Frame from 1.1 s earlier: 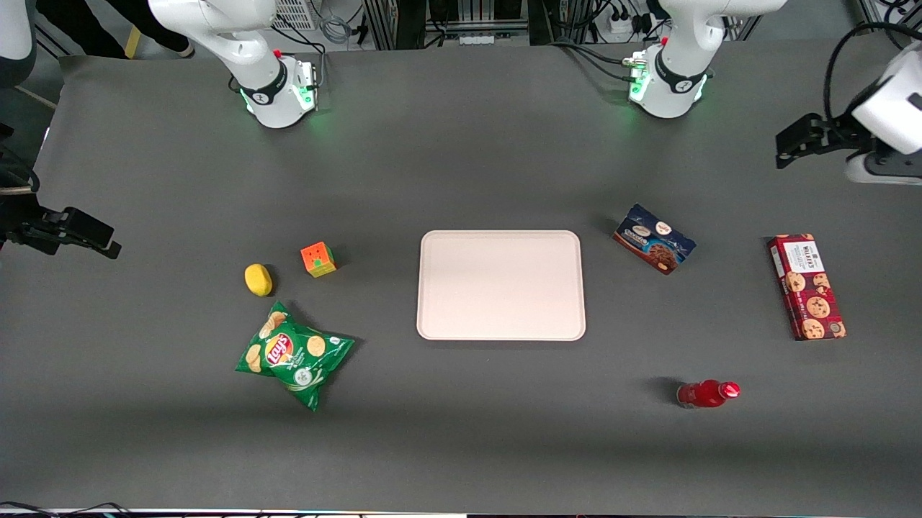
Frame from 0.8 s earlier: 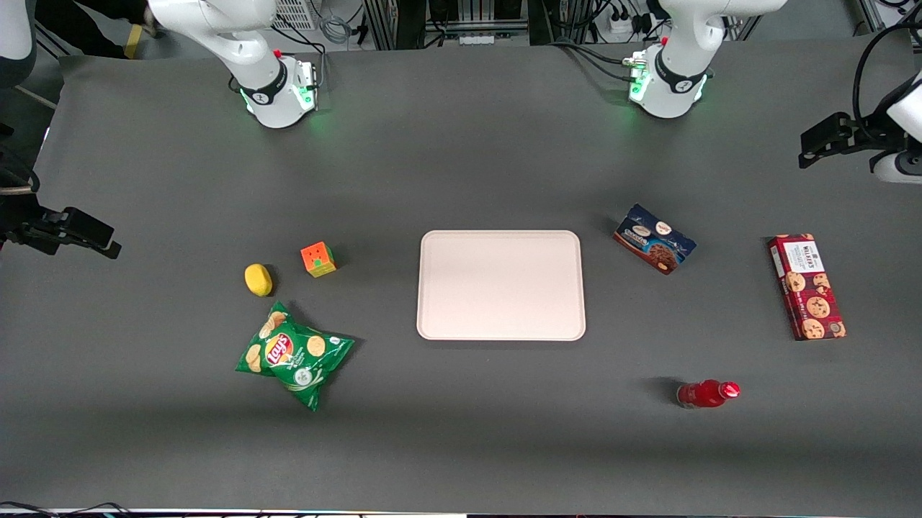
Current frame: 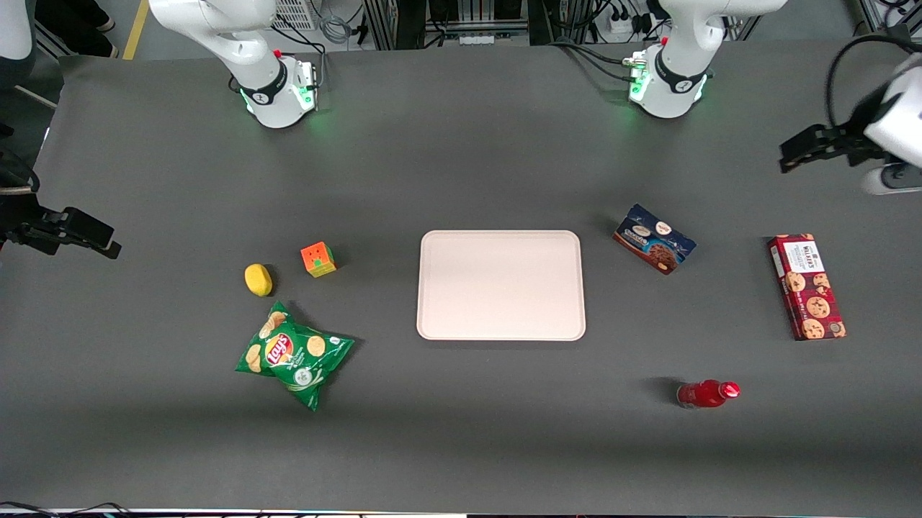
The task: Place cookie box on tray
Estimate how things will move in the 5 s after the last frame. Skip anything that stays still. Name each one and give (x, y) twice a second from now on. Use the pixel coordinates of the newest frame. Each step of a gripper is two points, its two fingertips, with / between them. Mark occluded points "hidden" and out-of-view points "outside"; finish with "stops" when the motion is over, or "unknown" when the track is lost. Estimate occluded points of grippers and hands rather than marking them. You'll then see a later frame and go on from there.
blue cookie box: (654, 239) (654, 239) (654, 239) (654, 239) (655, 240) (670, 241) (678, 226) (626, 247) (584, 272) (572, 280) (570, 282)
right gripper: (782, 147)/(784, 168) (700, 197)/(705, 210) (661, 224)/(668, 237) (653, 228)/(664, 242) (653, 230)/(666, 242) (667, 230)/(682, 242) (673, 212)/(691, 219) (619, 238)/(637, 241) (576, 269)/(594, 271) (563, 279)/(582, 280) (558, 281)/(581, 282)

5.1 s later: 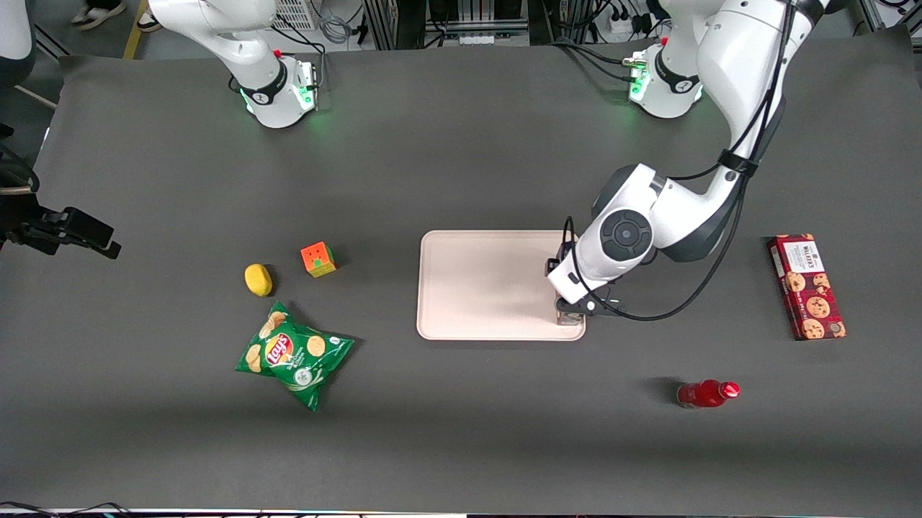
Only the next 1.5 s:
right gripper: (558, 281)/(582, 282) (601, 260)/(606, 276) (769, 148)/(775, 171) (788, 140)/(789, 164)

